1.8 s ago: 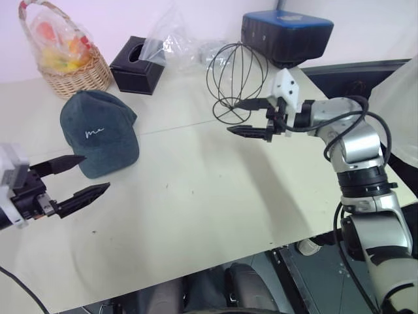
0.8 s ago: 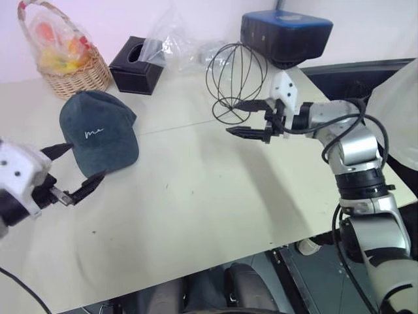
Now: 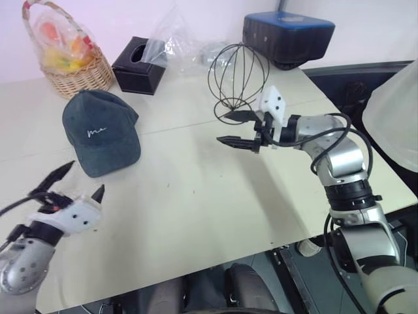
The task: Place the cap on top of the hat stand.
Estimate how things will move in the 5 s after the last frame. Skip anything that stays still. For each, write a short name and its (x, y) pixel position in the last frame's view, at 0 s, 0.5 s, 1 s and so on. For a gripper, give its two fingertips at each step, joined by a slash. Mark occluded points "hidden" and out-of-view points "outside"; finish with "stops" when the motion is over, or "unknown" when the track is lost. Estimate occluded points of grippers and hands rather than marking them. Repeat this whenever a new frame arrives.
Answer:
dark teal baseball cap: (101, 133) (101, 133) (101, 133) (101, 133) (103, 132) (104, 132) (105, 131) (108, 127) (109, 124) (109, 123) (111, 111)
left gripper: (75, 160)/(104, 184) (87, 159)/(106, 182) (91, 159)/(104, 181) (94, 157)/(102, 178) (94, 152)/(102, 175) (93, 150)/(102, 174) (89, 152)/(100, 175) (93, 159)/(98, 169) (95, 162)/(97, 165) (93, 161)/(96, 164) (92, 150)/(95, 153)
right gripper: (223, 116)/(216, 139) (223, 115)/(216, 138) (224, 115)/(217, 138) (225, 114)/(218, 137) (227, 113)/(219, 136) (228, 113)/(220, 136) stops

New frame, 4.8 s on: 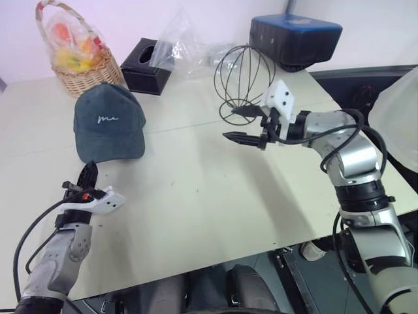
dark teal baseball cap: (109, 123) (113, 92) (120, 66) (147, 44) (165, 30) (194, 21) (221, 14) (243, 33) (246, 40) (250, 43) (251, 45)
left gripper: (92, 160)/(95, 163) (92, 136)/(95, 139) (96, 114)/(100, 117) (121, 91)/(124, 95) (138, 78)/(141, 81) (163, 69)/(166, 72) (186, 63)/(189, 67) (213, 75)/(216, 78) (221, 80)/(224, 84) (229, 83)/(231, 87) (236, 85)/(238, 89)
right gripper: (231, 111)/(222, 134) (231, 111)/(222, 134) (234, 110)/(224, 133) (246, 105)/(235, 128) (255, 106)/(243, 128) (262, 106)/(249, 128) (261, 107)/(248, 130) (264, 110)/(250, 132) (264, 113)/(251, 135) (265, 114)/(251, 136) (265, 116)/(251, 137)

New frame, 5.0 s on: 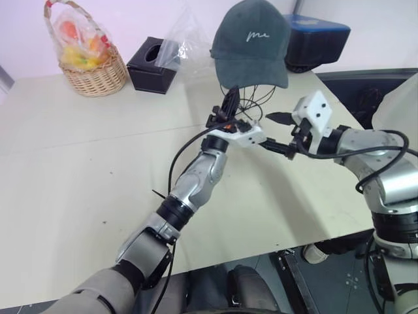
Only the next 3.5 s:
dark teal baseball cap: (251, 45) (254, 54) (252, 75) (251, 82) (250, 86) stops
left gripper: (236, 85)/(238, 89) (242, 96)/(244, 99) (240, 117)/(242, 121) (242, 123)/(244, 128) (241, 127)/(244, 137) (238, 130)/(244, 151) (195, 126)/(213, 148) (190, 114)/(210, 137)
right gripper: (265, 116)/(251, 137) (266, 121)/(253, 143) (268, 119)/(254, 141) (271, 117)/(257, 139) (283, 109)/(269, 133) (293, 109)/(280, 133) (306, 109)/(291, 132) (314, 114)/(298, 135)

